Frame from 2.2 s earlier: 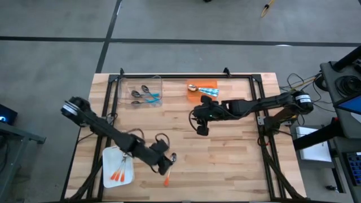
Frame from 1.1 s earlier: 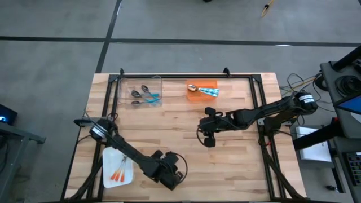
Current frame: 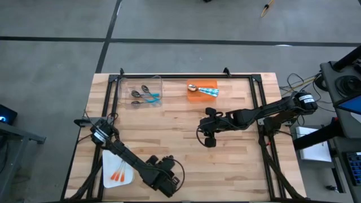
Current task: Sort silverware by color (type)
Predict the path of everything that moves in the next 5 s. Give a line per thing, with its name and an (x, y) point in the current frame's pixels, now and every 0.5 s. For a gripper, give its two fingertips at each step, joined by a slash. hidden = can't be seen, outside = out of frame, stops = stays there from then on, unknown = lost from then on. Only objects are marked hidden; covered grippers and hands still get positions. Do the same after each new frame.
orange-handled spoon: (170, 170) (168, 170) (166, 171) (152, 164) hidden hidden hidden hidden hidden hidden hidden
robot's left gripper: (166, 167)/(170, 171) (166, 167)/(170, 170) (167, 169)/(167, 169) (154, 160)/(154, 160) (136, 148)/(136, 148) (118, 154)/(118, 154) (119, 163)/(119, 163) stops
robot's right gripper: (198, 131)/(198, 128) (198, 131)/(198, 128) (198, 131)/(198, 128) (193, 130)/(193, 127) (186, 127)/(186, 123) (184, 117)/(184, 113) (185, 106)/(186, 103) stops

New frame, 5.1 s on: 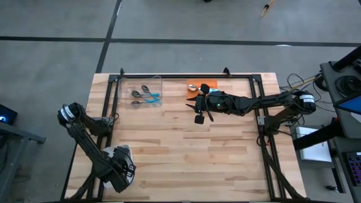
robot's left gripper: (121, 163)/(121, 163) (121, 163)/(121, 163) (120, 163)/(122, 163) (126, 162)/(127, 163) (145, 142)/(146, 143) (146, 128)/(146, 129) (147, 118)/(147, 120) (141, 114)/(141, 115) (138, 113)/(138, 114) (140, 116)/(140, 117) (142, 117)/(142, 119)
robot's right gripper: (186, 104)/(186, 100) (186, 104)/(186, 100) (186, 104)/(186, 100) (185, 104)/(186, 101) (185, 115)/(185, 111) (185, 119)/(185, 115) (195, 113)/(195, 110) (210, 109)/(211, 105) (219, 109)/(220, 105) (222, 111)/(222, 108) (222, 111)/(222, 108)

